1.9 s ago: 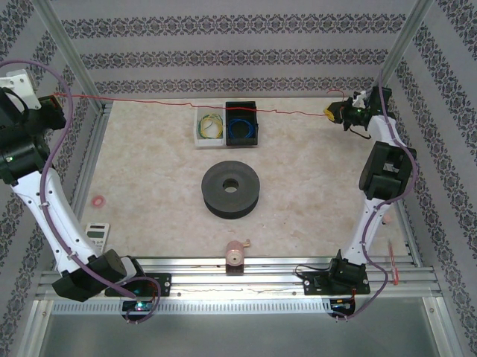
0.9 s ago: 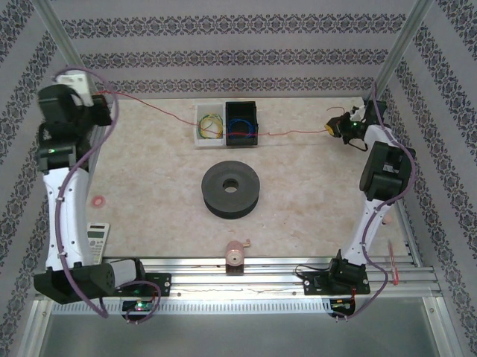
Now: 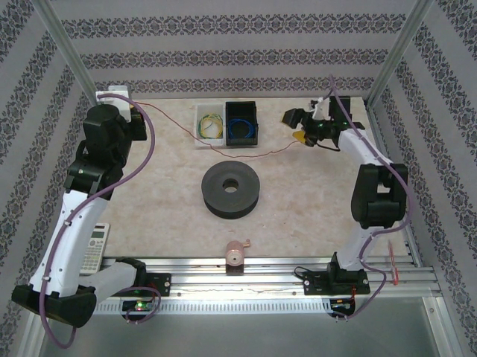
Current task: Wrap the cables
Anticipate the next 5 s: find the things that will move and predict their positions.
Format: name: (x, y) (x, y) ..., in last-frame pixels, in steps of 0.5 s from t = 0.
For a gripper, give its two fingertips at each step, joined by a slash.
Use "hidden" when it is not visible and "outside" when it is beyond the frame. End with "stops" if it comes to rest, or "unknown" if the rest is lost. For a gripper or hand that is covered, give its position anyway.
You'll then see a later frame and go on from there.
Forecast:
red cable: (234, 157) (236, 160) (237, 162) (239, 164) (238, 155) (234, 144) (233, 142) (234, 143) (235, 144) stops
dark grey cable spool: (230, 189) (230, 189) (230, 189) (230, 189) (230, 189) (230, 189) (233, 189) (221, 185) (199, 177) (177, 170) (168, 167)
robot's left gripper: (129, 108)/(129, 108) (139, 103)/(140, 103) (145, 105)/(145, 105) (143, 102)/(143, 102) (113, 120)/(150, 125) (178, 188)/(200, 186) (208, 189)/(219, 186) (216, 166)/(217, 166) (179, 163)/(180, 163) (172, 161)/(183, 163) (121, 144)/(154, 146)
robot's right gripper: (281, 121)/(293, 134) (205, 119)/(220, 106) (185, 128)/(197, 115) (189, 125)/(189, 124) (189, 112)/(189, 111) (184, 98)/(185, 97) (184, 101)/(185, 100) (185, 105)/(186, 104) (186, 107)/(187, 107) stops

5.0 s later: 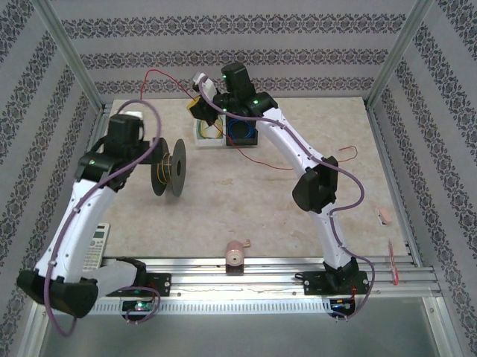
red cable: (238, 147) (244, 158) (245, 161) (246, 173) (247, 182) stops
dark grey cable spool: (168, 167) (168, 169) (162, 166) (156, 162) (150, 159) stops
robot's left gripper: (122, 144)/(155, 145) (139, 178)/(156, 178) (148, 178)/(148, 178) (140, 164)/(141, 164) (135, 167)/(136, 167) (134, 168)/(135, 168) (133, 166)/(139, 166) (124, 156)/(134, 157) (122, 151)/(137, 151) (130, 156)/(139, 156) (134, 156)/(135, 156)
robot's right gripper: (189, 110)/(189, 109) (194, 120)/(195, 119) (197, 128)/(197, 127) (199, 141)/(199, 140) (191, 153)/(192, 153) (194, 154)/(195, 153) (194, 155)/(194, 154) (195, 154)/(195, 154) (193, 156)/(193, 155) stops

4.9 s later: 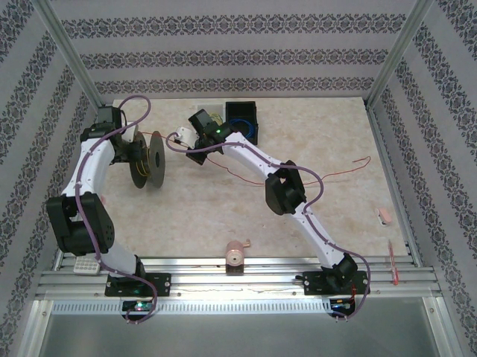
red cable: (246, 180) (246, 179) (251, 179) (252, 179) (249, 182) (236, 168) (233, 152) (244, 140) (242, 134) (232, 151) (236, 155)
dark grey cable spool: (148, 160) (148, 158) (146, 161) (145, 164) (145, 163) (140, 139) (142, 119) (150, 118) (155, 114) (155, 99) (160, 96)
robot's left gripper: (134, 157)/(135, 157) (134, 154)/(136, 154) (129, 147)/(138, 147) (131, 149)/(139, 149) (135, 147)/(136, 147) (127, 123)/(129, 123) (126, 98)/(127, 98) (132, 96)/(133, 96) (142, 99)/(143, 99) (135, 80)/(136, 80) (136, 76)/(137, 76)
robot's right gripper: (190, 155)/(191, 154) (191, 155)/(191, 154) (196, 155)/(196, 155) (196, 155)/(196, 154) (193, 156)/(193, 156) (192, 144)/(204, 123) (208, 131)/(219, 111) (223, 131)/(224, 130) (225, 109)/(226, 108) (208, 154)/(209, 153) (197, 157)/(197, 155)

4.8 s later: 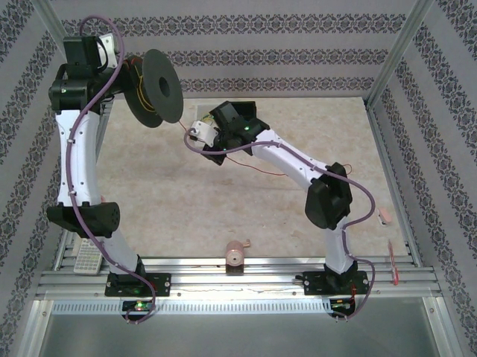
red cable: (229, 158) (247, 151) (256, 143) (233, 139) (228, 171) (228, 185) (226, 183) (226, 170) (236, 123) (242, 71) (241, 80)
dark grey cable spool: (153, 89) (171, 108) (184, 124) (173, 128) (173, 123) (173, 123) (173, 122) (173, 121) (175, 132) (178, 144) (190, 141)
robot's left gripper: (131, 74)/(132, 74) (159, 90)/(160, 89) (175, 110)/(176, 111) (165, 106)/(166, 107) (163, 100)/(164, 100) (164, 100)/(165, 101) (164, 99)/(165, 100) (163, 97)/(165, 97) (168, 107)/(169, 107) (169, 122)/(170, 123) (187, 124)/(187, 125)
robot's right gripper: (204, 154)/(204, 153) (188, 146)/(188, 144) (189, 138)/(190, 133) (195, 130)/(199, 117) (217, 157)/(229, 130) (236, 181)/(247, 158) (227, 198)/(234, 182) (230, 186)/(230, 185) (238, 129)/(238, 128) (251, 66)/(252, 66) (251, 76)/(252, 75)

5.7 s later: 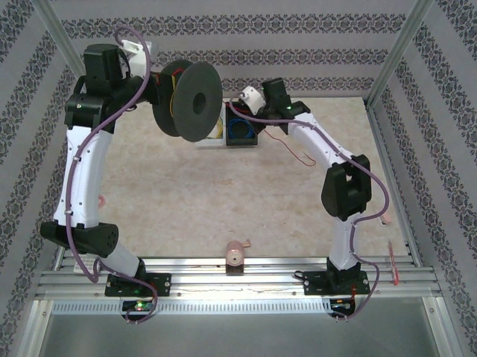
red cable: (244, 113) (219, 140) (219, 147) (230, 139) (241, 131) (241, 115) (246, 111) (250, 107) (248, 103) (247, 103) (232, 115)
dark grey cable spool: (187, 100) (180, 88) (177, 88) (185, 103) (193, 118) (196, 126) (201, 129) (202, 131) (199, 131) (201, 132) (199, 125)
robot's left gripper: (171, 80)/(172, 80) (160, 73)/(161, 72) (157, 73)/(158, 73) (189, 97)/(190, 97) (189, 104)/(190, 104) (188, 103)/(189, 103) (197, 108)/(198, 108) (196, 110)/(196, 111) (193, 108)/(194, 108) (195, 108)/(196, 109) (184, 91)/(185, 92)
robot's right gripper: (250, 117)/(250, 117) (221, 142)/(221, 142) (210, 149)/(210, 149) (200, 121)/(200, 120) (207, 110)/(207, 109) (222, 100)/(226, 93) (234, 106)/(240, 99) (256, 111)/(268, 99) (266, 119)/(273, 112) (270, 125)/(271, 124) (257, 149)/(258, 148)

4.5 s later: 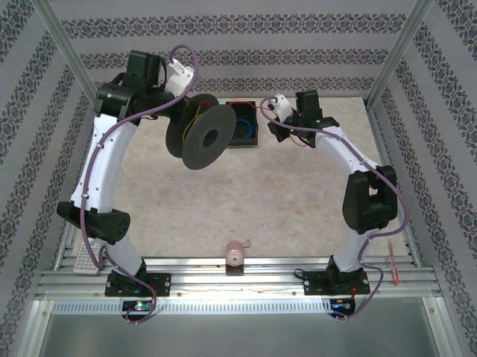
red cable: (247, 103) (232, 115) (218, 127) (203, 140) (203, 131) (204, 129) (213, 125) (213, 119) (216, 117) (219, 116) (197, 158)
dark grey cable spool: (201, 132) (199, 125) (196, 119) (193, 113) (200, 114) (202, 115) (205, 117) (211, 117) (213, 118) (216, 121) (201, 138)
robot's left gripper: (195, 108)/(196, 109) (184, 91)/(185, 91) (178, 86)/(179, 86) (176, 96)/(177, 96) (183, 97)/(184, 97) (185, 99)/(186, 98) (190, 101)/(191, 101) (197, 99)/(198, 99) (198, 99)/(199, 100) (208, 100)/(209, 100) (198, 116)/(199, 117)
robot's right gripper: (270, 125)/(271, 124) (257, 149)/(257, 149) (234, 166)/(235, 165) (236, 166)/(237, 165) (238, 149)/(239, 148) (236, 134)/(237, 133) (221, 116)/(221, 115) (221, 106)/(221, 105) (221, 102)/(226, 95) (236, 98)/(247, 85) (288, 64)/(305, 54)

